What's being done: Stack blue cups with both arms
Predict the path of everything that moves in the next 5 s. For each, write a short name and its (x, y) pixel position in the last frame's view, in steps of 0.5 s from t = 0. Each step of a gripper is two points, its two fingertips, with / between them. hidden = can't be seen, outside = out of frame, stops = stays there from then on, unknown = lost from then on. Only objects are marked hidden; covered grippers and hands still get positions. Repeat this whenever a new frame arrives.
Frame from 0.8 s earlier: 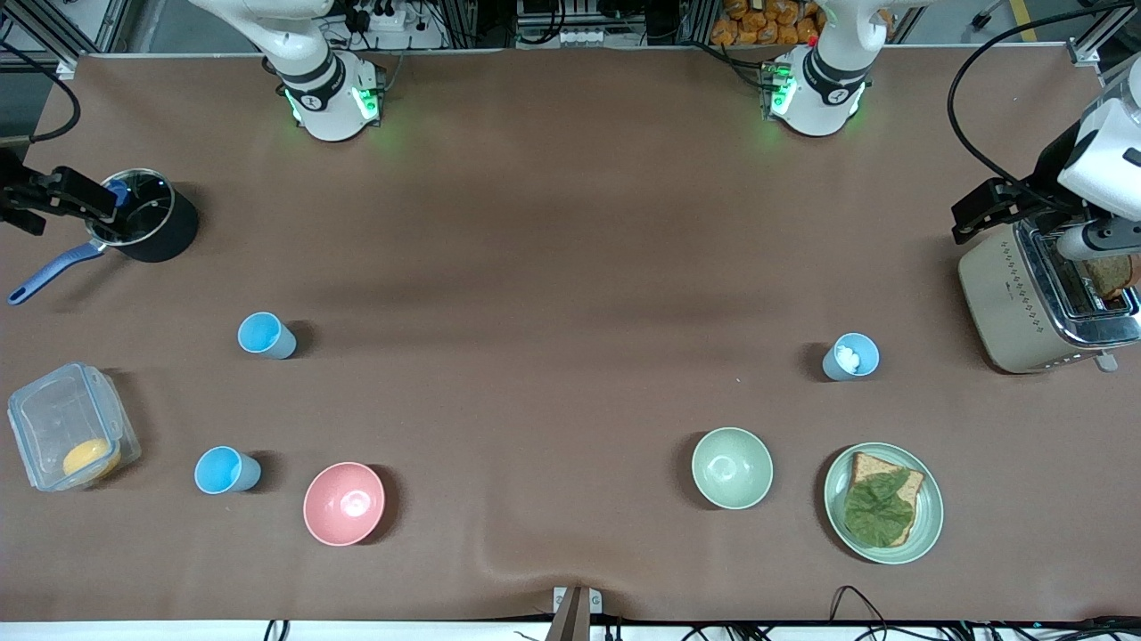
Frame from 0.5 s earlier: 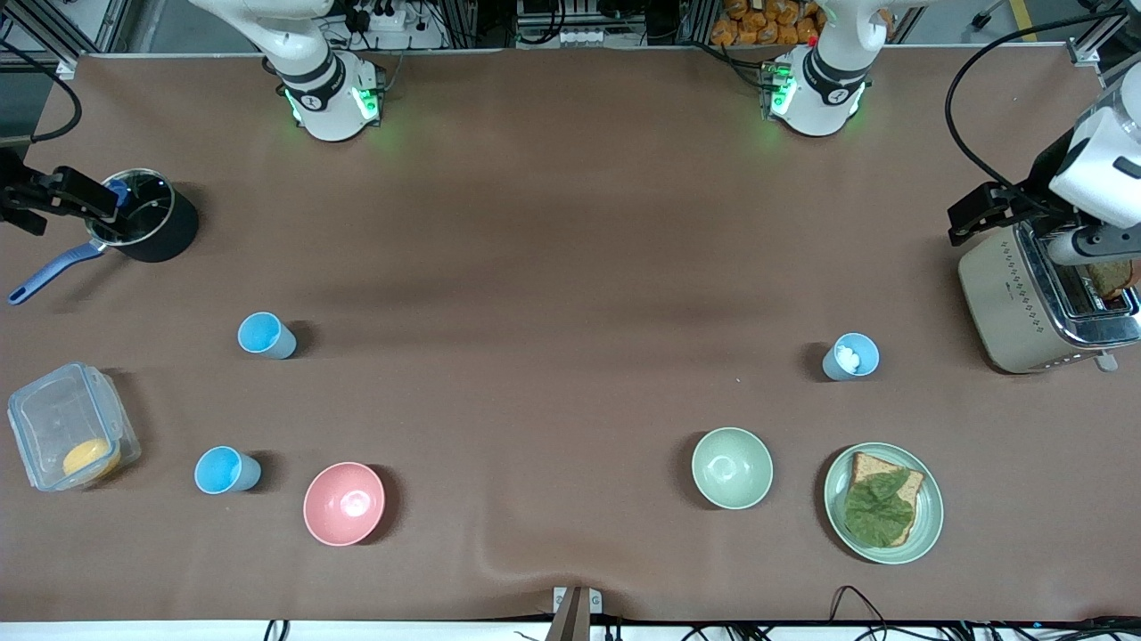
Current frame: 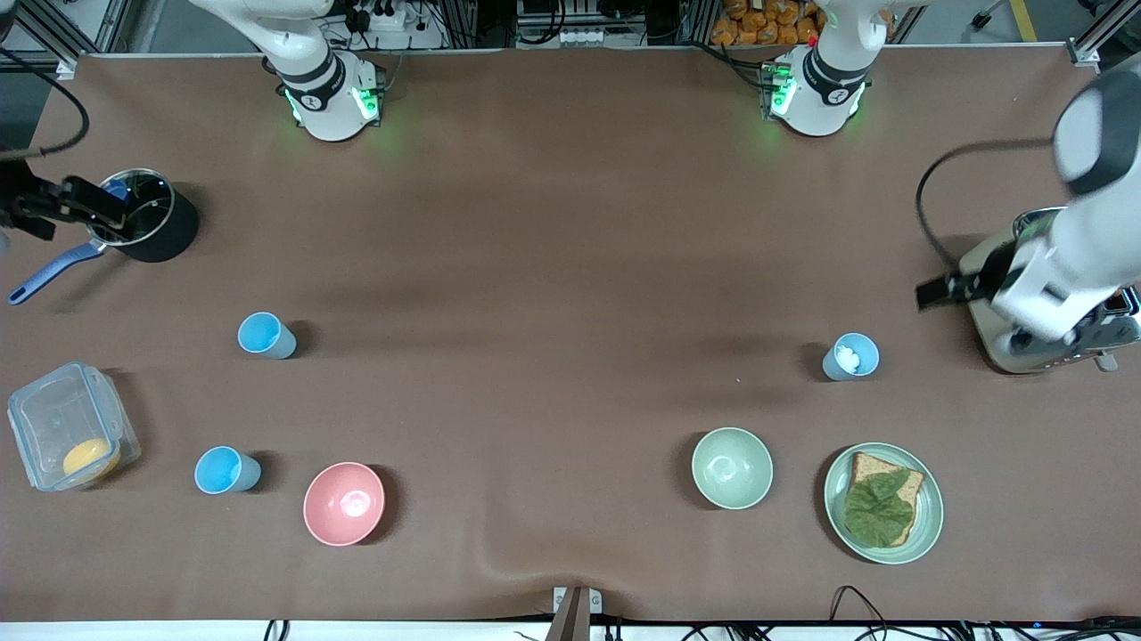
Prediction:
blue cup: (266, 335) (266, 335) (266, 335) (266, 335) (266, 334) (268, 330) (264, 326) (274, 318) (361, 304) (468, 289) (526, 280)
pale blue cup: (850, 356) (850, 356) (850, 356) (843, 355) (790, 348) (659, 314) (566, 299) (536, 301) stops
robot's left gripper: (923, 305)/(987, 297) (873, 349)/(924, 341) (852, 360)/(899, 353) (862, 357)/(870, 356) (818, 352)/(819, 352) (660, 307)/(662, 307) (577, 295)/(579, 294) (545, 297)/(546, 296) (531, 318)/(559, 305) (609, 333)/(659, 307) (782, 346)/(841, 330)
robot's right gripper: (58, 235)/(131, 234) (117, 276)/(176, 277) (159, 300)/(212, 302) (218, 315)/(265, 316) (226, 324)/(270, 327) (243, 325)/(268, 325) (250, 327)/(251, 327) (238, 319)/(240, 319) (328, 310)/(330, 309) (463, 280)/(465, 280) (518, 274)/(520, 275)

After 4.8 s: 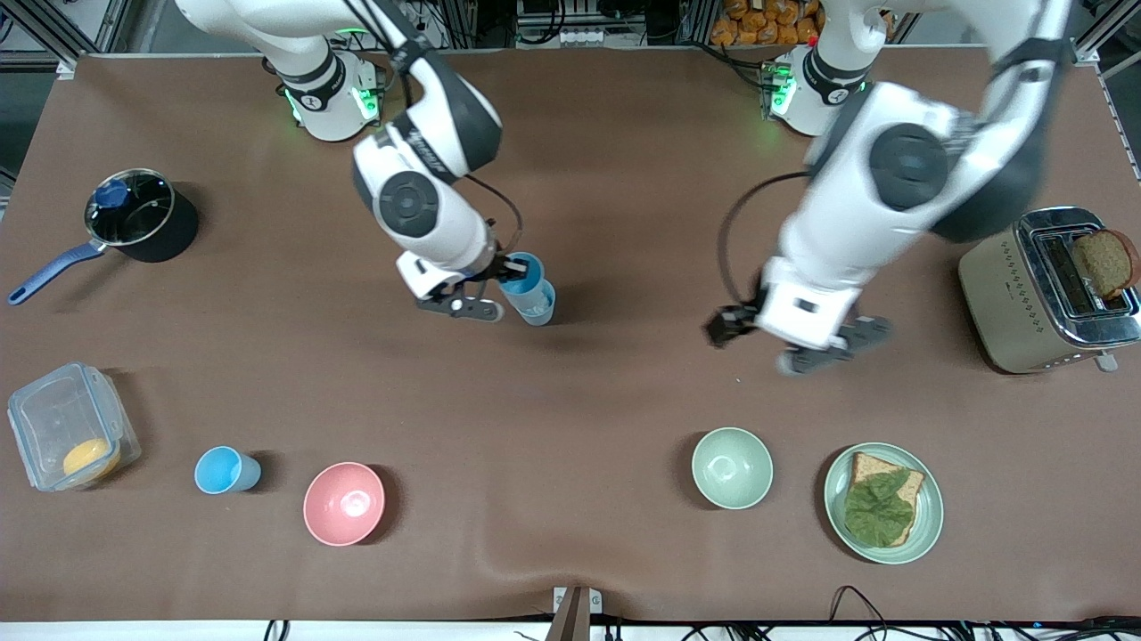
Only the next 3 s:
robot's left gripper: (718, 343)/(774, 321) (868, 338)/(929, 325) (941, 278)/(1012, 267) (964, 249)/(1040, 242) (958, 249)/(1032, 242) (960, 249)/(1034, 242) (966, 248)/(1041, 241)
robot's right gripper: (502, 276)/(504, 276) (521, 274)/(522, 274) (523, 272)/(525, 272) (512, 284)/(514, 284) (487, 286)/(520, 293) (283, 311)/(340, 309) (133, 280)/(194, 277)

